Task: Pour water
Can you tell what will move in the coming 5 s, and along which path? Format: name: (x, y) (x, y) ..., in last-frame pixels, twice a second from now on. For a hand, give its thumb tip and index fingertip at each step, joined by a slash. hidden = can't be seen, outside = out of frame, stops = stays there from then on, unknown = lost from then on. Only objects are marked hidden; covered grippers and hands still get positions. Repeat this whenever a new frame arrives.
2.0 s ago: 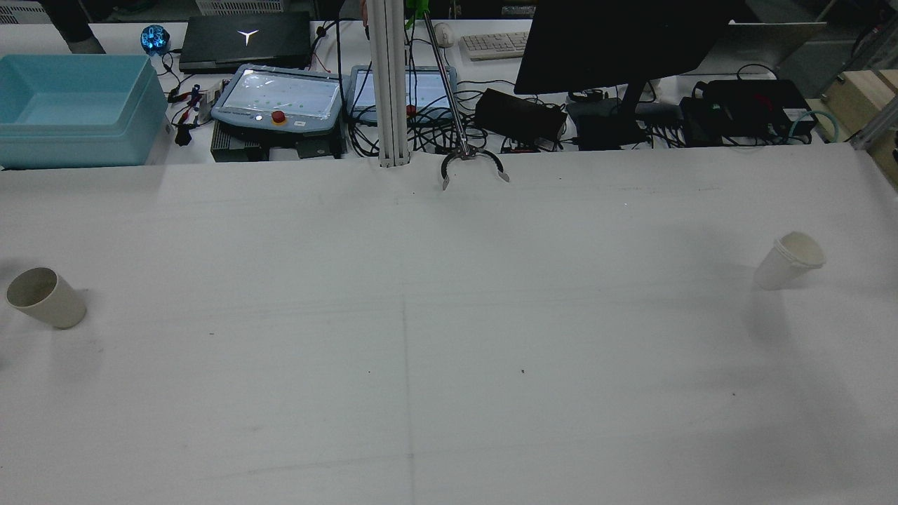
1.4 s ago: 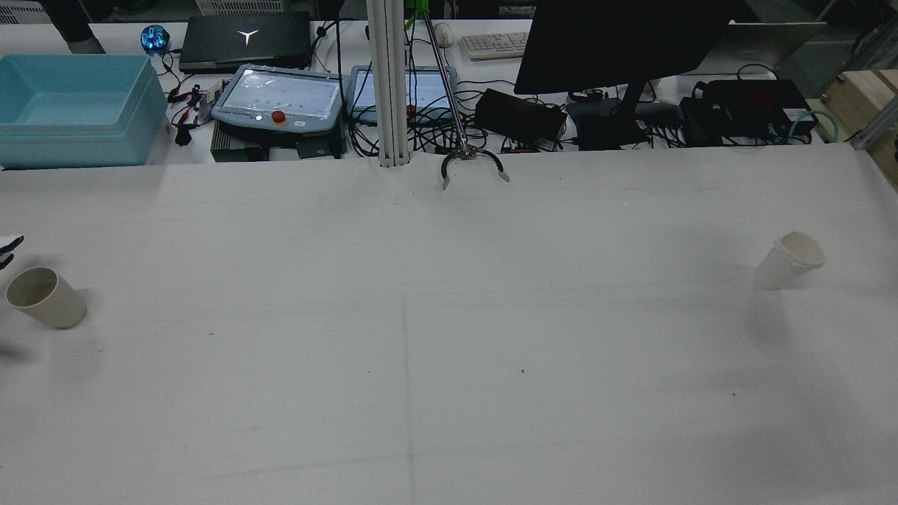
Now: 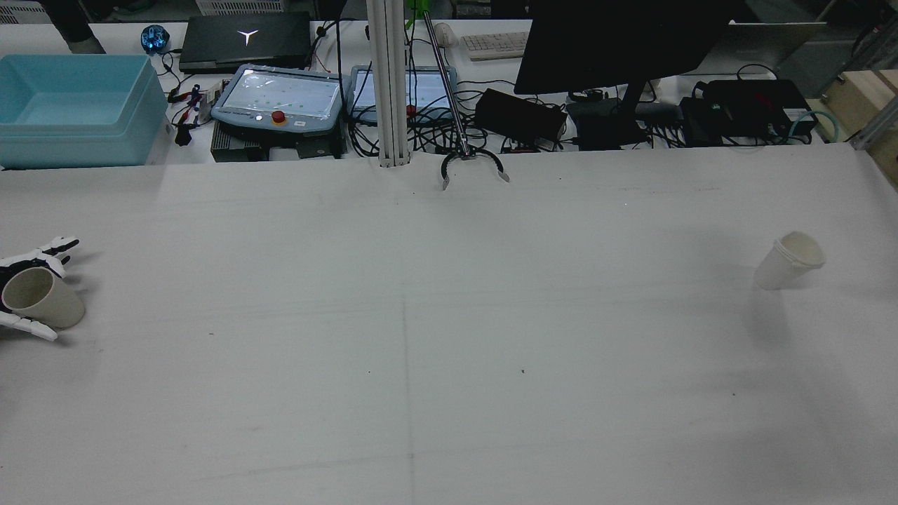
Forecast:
beige plastic cup: (43, 297) (36, 296) (26, 292) (21, 290) (20, 290) (20, 290) (24, 287) (67, 271) (243, 266) (411, 260) (453, 236)
white paper cup: (789, 261) (789, 261) (789, 261) (789, 261) (789, 261) (780, 261) (782, 261) (787, 238) hidden hidden hidden
left robot hand: (56, 337)/(79, 241) (56, 326)/(73, 251) (52, 313)/(55, 268) (49, 309)/(47, 274) (48, 310)/(45, 275) (47, 310)/(45, 275) (53, 305)/(52, 271) (100, 292)/(99, 256) (270, 292)/(274, 254) (432, 291)/(440, 251) (475, 269)/(483, 226)
right robot hand: outside outside (884, 279)/(874, 220) (849, 284)/(839, 224) (796, 290)/(786, 229) (776, 279)/(755, 239) (782, 278)/(749, 245) (780, 240)/(746, 206) (755, 120)/(719, 101) (728, 11)/(688, 6) (645, 75)/(602, 53)

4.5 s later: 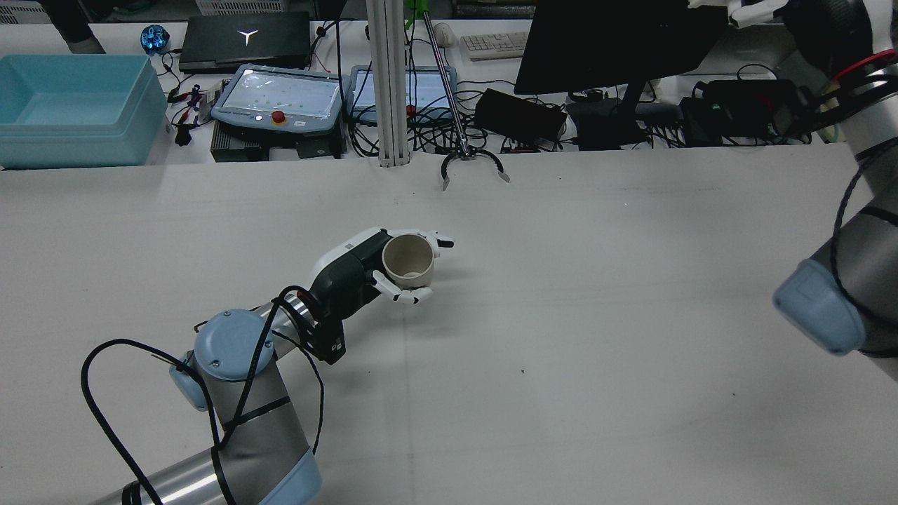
beige plastic cup: (408, 261) (450, 237) (492, 213) (460, 212) (387, 223) (315, 234) (253, 237) (164, 245) (98, 264) (86, 271) (82, 277)
white paper cup: hidden hidden (519, 143) (580, 132) (674, 115) (768, 98) (829, 100) (856, 165) (860, 211) (852, 219) (827, 226)
left robot hand: (429, 292)/(438, 252) (473, 270)/(480, 227) (516, 249)/(522, 202) (485, 246)/(490, 201) (412, 254)/(416, 212) (340, 262)/(343, 223) (279, 262)/(282, 225) (191, 269)/(193, 233) (128, 288)/(128, 252) (115, 298)/(117, 258) (103, 311)/(118, 258)
right robot hand: (732, 7)/(693, 3) (650, 71)/(607, 51) (568, 135)/(520, 98) (594, 149)/(549, 109) (678, 137)/(640, 100) (762, 124)/(731, 91) (819, 128)/(785, 101) (849, 188)/(819, 163) (856, 232)/(830, 210) (852, 243)/(829, 212) (838, 254)/(825, 196)

